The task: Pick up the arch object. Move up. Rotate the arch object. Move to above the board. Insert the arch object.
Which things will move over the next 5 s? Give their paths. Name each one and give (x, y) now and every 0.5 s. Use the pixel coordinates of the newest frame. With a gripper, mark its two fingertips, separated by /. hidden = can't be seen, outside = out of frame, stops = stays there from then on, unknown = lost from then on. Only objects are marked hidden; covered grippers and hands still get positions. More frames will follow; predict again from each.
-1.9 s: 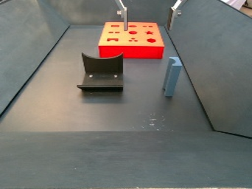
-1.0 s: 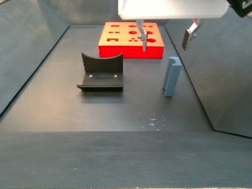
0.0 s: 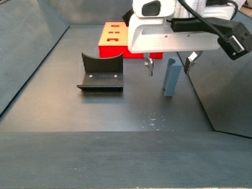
blue arch-shaped peg: (172, 76) (167, 76) (168, 75) (168, 65) (169, 55) (168, 36) (166, 12) (162, 22) (159, 45) (156, 61) (155, 64)
gripper: (152, 74)/(183, 72) (160, 73)/(174, 72) (162, 73)/(175, 72) (161, 71)/(175, 70) (166, 55)/(181, 54) (158, 28)/(173, 28) (157, 2)/(174, 2) (155, 19)/(171, 18) (152, 41)/(166, 41) (150, 57)/(163, 56) (149, 61)/(162, 61)

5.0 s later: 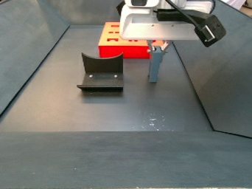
blue arch-shaped peg: (155, 64) (155, 64) (155, 64) (155, 64) (155, 64) (155, 64) (155, 64) (155, 64) (155, 64) (156, 60) (159, 46)
gripper: (149, 61)/(162, 61) (142, 52)/(171, 53) (144, 37)/(175, 38) (145, 36)/(176, 41) (147, 34)/(174, 43) (151, 33)/(170, 45) (155, 32)/(165, 45) (157, 34)/(163, 48) (155, 49)/(160, 64) (156, 57)/(158, 64) (160, 41)/(161, 47)

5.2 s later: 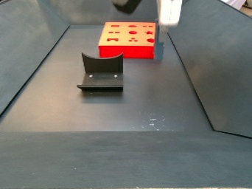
blue arch-shaped peg: (160, 39) (163, 18) hidden hidden hidden hidden hidden hidden hidden hidden (128, 2)
gripper: (161, 33)/(162, 40) (165, 12)/(166, 18) outside outside outside outside outside outside outside outside outside

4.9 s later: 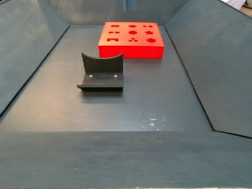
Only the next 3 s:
blue arch-shaped peg: (130, 0) (120, 10) (115, 20) (111, 25) (111, 26) (112, 28) (113, 29)
gripper: outside (115, 6)/(125, 7) (110, 17)/(120, 17) (106, 22)/(116, 22) (106, 23)/(117, 23) (107, 22)/(117, 23) (107, 27)/(117, 27)

